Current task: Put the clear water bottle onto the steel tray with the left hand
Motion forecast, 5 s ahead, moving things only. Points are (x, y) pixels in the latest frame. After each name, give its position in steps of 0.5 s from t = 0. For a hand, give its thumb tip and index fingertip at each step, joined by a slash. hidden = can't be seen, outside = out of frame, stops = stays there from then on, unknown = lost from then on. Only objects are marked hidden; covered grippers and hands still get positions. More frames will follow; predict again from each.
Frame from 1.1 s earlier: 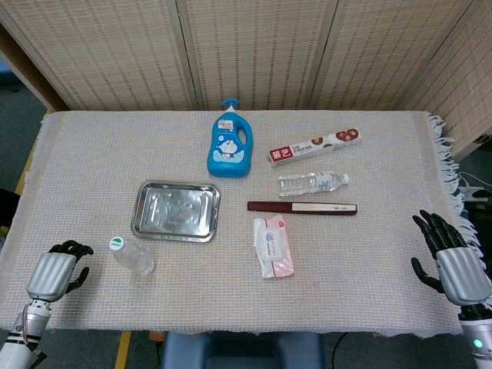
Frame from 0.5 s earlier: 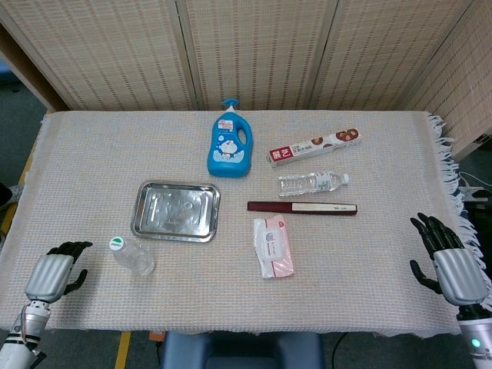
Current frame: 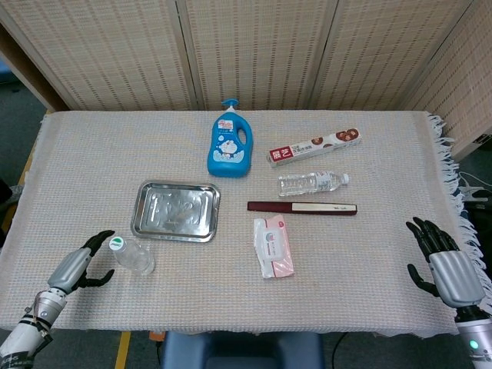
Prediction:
clear water bottle with green-white cap: (134, 257) (138, 251) (135, 257) (136, 255) (133, 245) (113, 225) (106, 212) (114, 209) (105, 202) (116, 205) (135, 210)
left hand: (113, 271)/(114, 232) (136, 264)/(138, 225) (128, 271)/(131, 231) (135, 266)/(135, 228) (135, 252)/(137, 225) (121, 233)/(123, 209) (116, 219)/(116, 194) (123, 214)/(120, 189) (117, 208)/(112, 183) (124, 212)/(122, 187) (136, 213)/(135, 190)

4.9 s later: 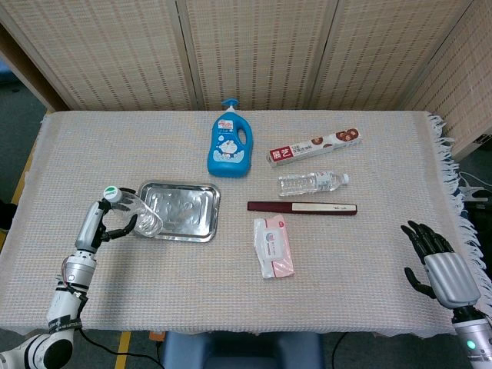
clear water bottle with green-white cap: (135, 212) (131, 203) (132, 188) (133, 200) (141, 204) (146, 204) (147, 208) (147, 210) (146, 213) (148, 214) (148, 210)
left hand: (136, 215)/(135, 192) (134, 206)/(132, 182) (135, 191)/(133, 167) (135, 202)/(133, 181) (143, 204)/(139, 183) (148, 204)/(143, 184) (148, 208)/(138, 178) (150, 214)/(136, 179) (147, 218)/(133, 182) (147, 224)/(135, 186) (133, 229)/(123, 191)

